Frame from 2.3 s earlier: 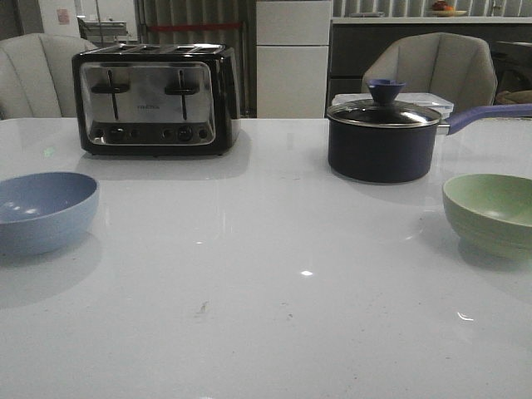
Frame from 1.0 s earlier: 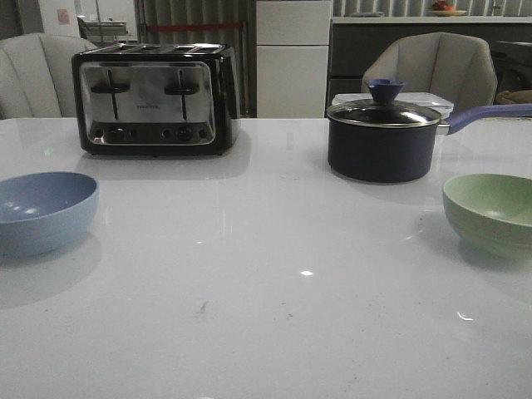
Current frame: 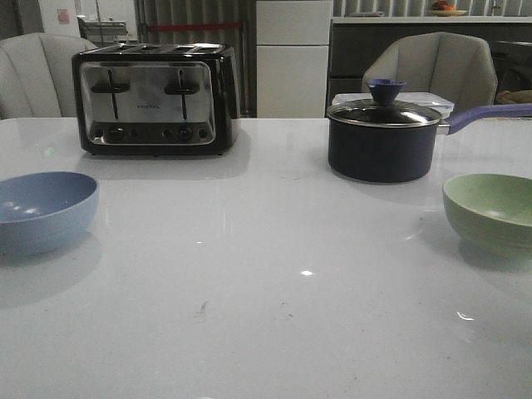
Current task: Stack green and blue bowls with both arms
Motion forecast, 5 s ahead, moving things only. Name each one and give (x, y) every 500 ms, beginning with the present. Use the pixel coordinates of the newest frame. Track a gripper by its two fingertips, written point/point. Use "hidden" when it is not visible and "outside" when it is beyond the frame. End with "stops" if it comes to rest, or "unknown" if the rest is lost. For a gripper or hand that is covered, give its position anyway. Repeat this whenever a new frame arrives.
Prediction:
green bowl: (504, 216) (504, 216) (504, 216) (504, 216) (500, 212) (456, 194) (296, 202) (274, 259) stops
robot's right gripper: outside outside outside outside outside (508, 175)/(526, 176) (335, 194)/(350, 192) (315, 246)/(333, 242) (289, 180)/(325, 174) (346, 78)/(387, 69) outside

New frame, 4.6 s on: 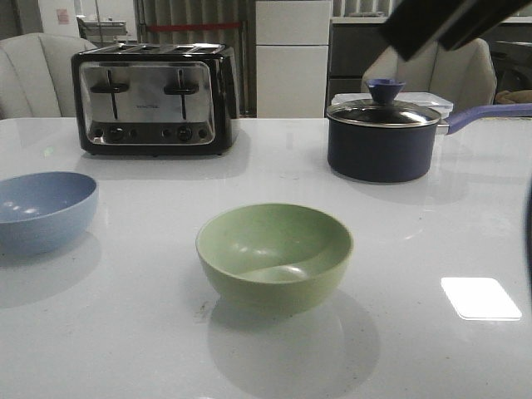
blue bowl: (36, 213) (36, 213) (36, 213) (36, 213) (38, 211) (58, 148) (175, 94) (264, 148) (278, 223) (278, 236) (278, 236)
robot's left gripper: outside outside outside outside/(27, 222) outside outside/(4, 157) (126, 87)/(136, 87) (216, 131)/(227, 132) (230, 217)/(241, 220) (221, 154)/(256, 158) (130, 24)/(171, 21)
robot's right gripper: (387, 67)/(428, 57) outside outside stops

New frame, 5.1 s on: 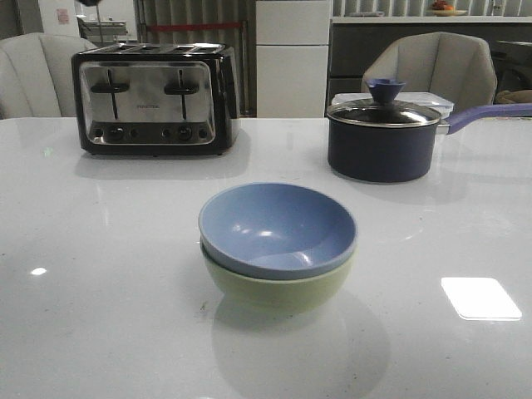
robot's left gripper: (92, 18)/(131, 15) outside outside outside outside outside outside outside stops

